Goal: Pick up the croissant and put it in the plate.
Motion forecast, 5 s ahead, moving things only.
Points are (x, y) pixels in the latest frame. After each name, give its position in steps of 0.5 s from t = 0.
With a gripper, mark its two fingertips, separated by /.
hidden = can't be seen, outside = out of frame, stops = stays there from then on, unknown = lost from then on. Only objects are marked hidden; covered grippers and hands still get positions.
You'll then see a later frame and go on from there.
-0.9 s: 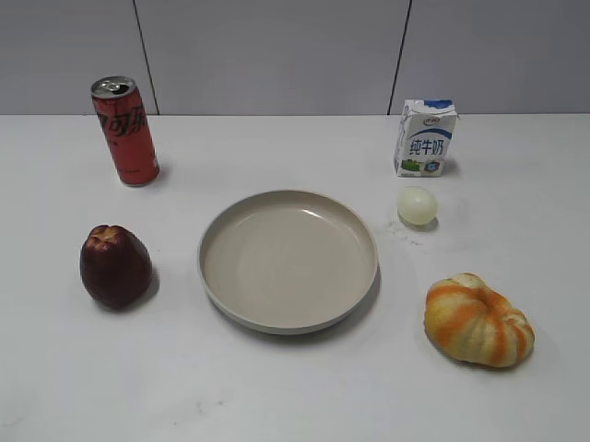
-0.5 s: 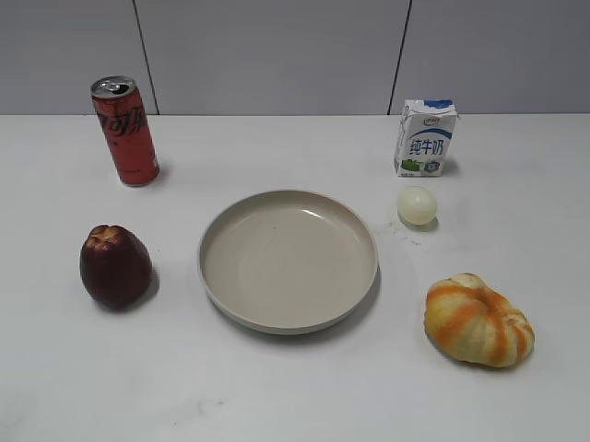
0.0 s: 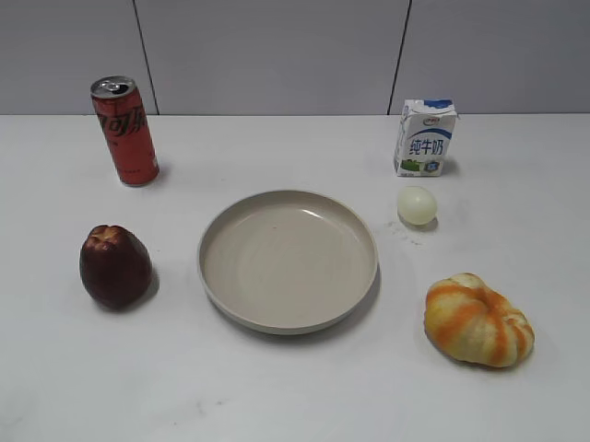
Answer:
orange-striped croissant: (478, 320) (478, 320) (478, 320) (461, 269) (441, 208) (412, 175) (362, 214) (311, 253) (305, 258) stops
robot's right gripper: outside outside (476, 284)/(524, 267) (439, 334)/(481, 317) (447, 289)/(466, 281) (347, 152)/(365, 143) (256, 233)/(270, 221) (271, 273)/(304, 240) (278, 196)/(315, 168) (459, 93)/(506, 86) (577, 111)/outside

